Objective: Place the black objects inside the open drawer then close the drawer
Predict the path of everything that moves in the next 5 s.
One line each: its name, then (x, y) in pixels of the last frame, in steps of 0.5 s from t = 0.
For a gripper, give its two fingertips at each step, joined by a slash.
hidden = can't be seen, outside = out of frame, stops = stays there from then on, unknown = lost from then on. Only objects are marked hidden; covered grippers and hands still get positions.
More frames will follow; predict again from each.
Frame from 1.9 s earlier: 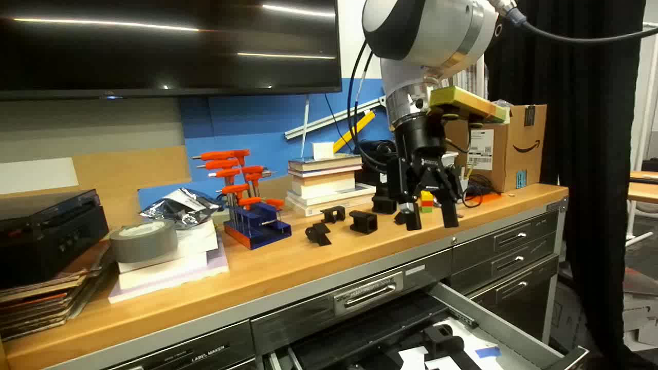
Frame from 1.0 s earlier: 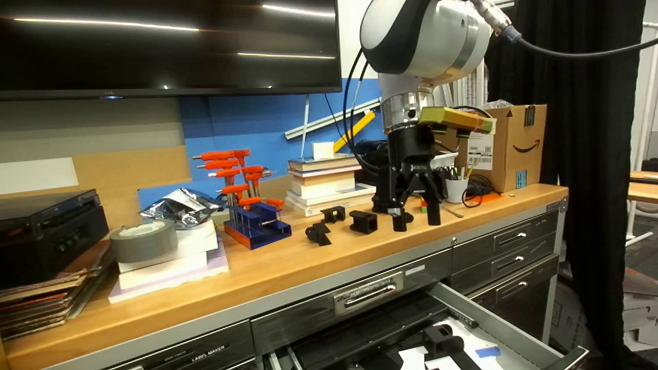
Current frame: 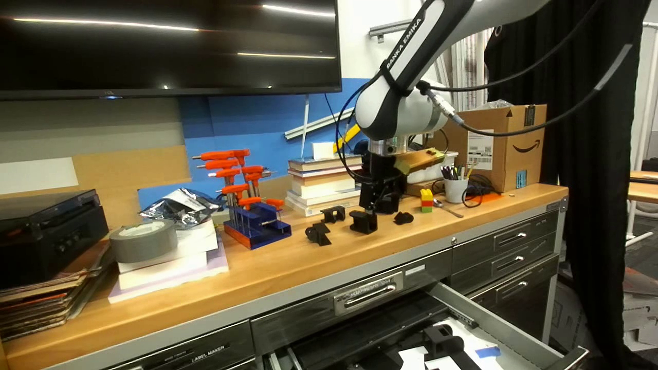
large black plastic bracket: (364, 222) (364, 222) (364, 222) (365, 221) (367, 221) (383, 222) (411, 242) (442, 268) (473, 294) (490, 314) (505, 333)
gripper: (393, 211)/(372, 222) (380, 207)/(361, 218) (380, 212)/(363, 222) (377, 220)/(364, 227) (376, 224)/(367, 228) (390, 225)/(379, 228) (427, 233)/(413, 237) (463, 262)/(446, 266) (487, 296)/(469, 299) (499, 323)/(481, 325) (518, 337)/(502, 340)

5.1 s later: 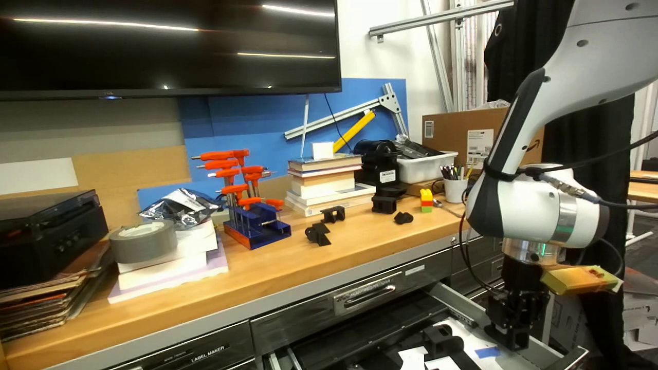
large black plastic bracket: (507, 335) (510, 344) (508, 358) stops
gripper: (519, 338)/(504, 342) (523, 346)/(509, 351) (524, 345)/(505, 352) (515, 328)/(489, 337) (468, 276)/(442, 282) (432, 223)/(407, 229) (419, 210)/(394, 216) (416, 212)/(391, 218) (415, 214)/(391, 221) stops

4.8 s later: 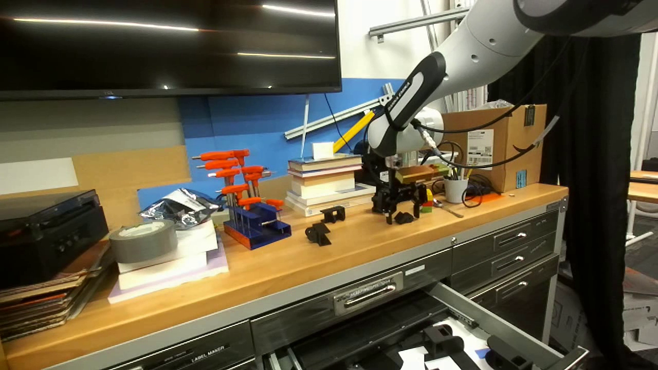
small black plastic part: (403, 218) (403, 218) (403, 218) (403, 218) (405, 218) (407, 219) (423, 229) (436, 248) (445, 281) (456, 301) (464, 311)
gripper: (416, 217)/(392, 223) (417, 216)/(392, 221) (418, 214)/(392, 220) (417, 218)/(394, 223) (412, 219)/(397, 222) (416, 220)/(401, 223) (435, 226)/(419, 229) (447, 247)/(429, 249) (457, 288)/(437, 291) (465, 302)/(444, 304) (473, 311)/(451, 313)

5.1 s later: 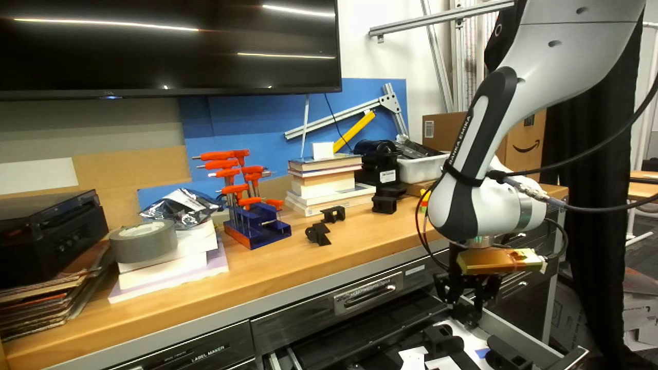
small black plastic part: (466, 313) (468, 319) (467, 323) (469, 330) stops
gripper: (476, 314)/(454, 316) (482, 323)/(460, 324) (477, 325)/(456, 326) (477, 326)/(456, 327) (484, 321)/(448, 322) (470, 302)/(435, 302) (442, 253)/(409, 256) (414, 211)/(385, 215) (398, 201)/(377, 209) (388, 194)/(372, 204) (386, 195)/(372, 206)

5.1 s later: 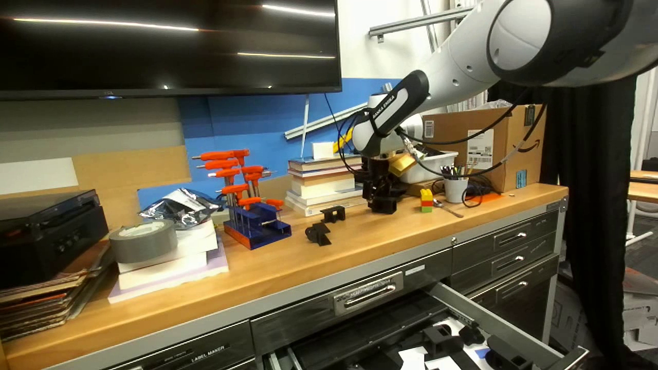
black square plastic bracket: (385, 206) (386, 206) (387, 206) (388, 206) (388, 206) (389, 206) (390, 207) (388, 207) (381, 210) (390, 215) (410, 220)
gripper: (386, 196)/(373, 207) (394, 198)/(381, 210) (403, 201)/(389, 213) (403, 205)/(389, 214) (400, 206)/(387, 215) (399, 209)/(390, 214) (400, 210)/(393, 214) (399, 212)/(389, 215) (390, 216)/(379, 217) (400, 223)/(387, 225) (419, 224)/(403, 227)

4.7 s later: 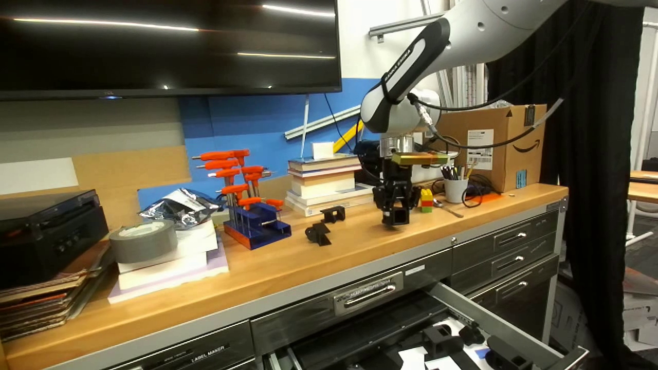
black square plastic bracket: (396, 217) (422, 224) (449, 264) (473, 349) (455, 349) (445, 350) (445, 354) stops
gripper: (407, 223)/(392, 225) (435, 230)/(417, 233) (462, 268)/(439, 270) (493, 358)/(463, 357) (465, 356)/(436, 351) (459, 356)/(433, 349) (453, 365)/(429, 355) outside/(433, 360) outside/(430, 363) (468, 359)/(428, 341) (464, 316)/(423, 306)

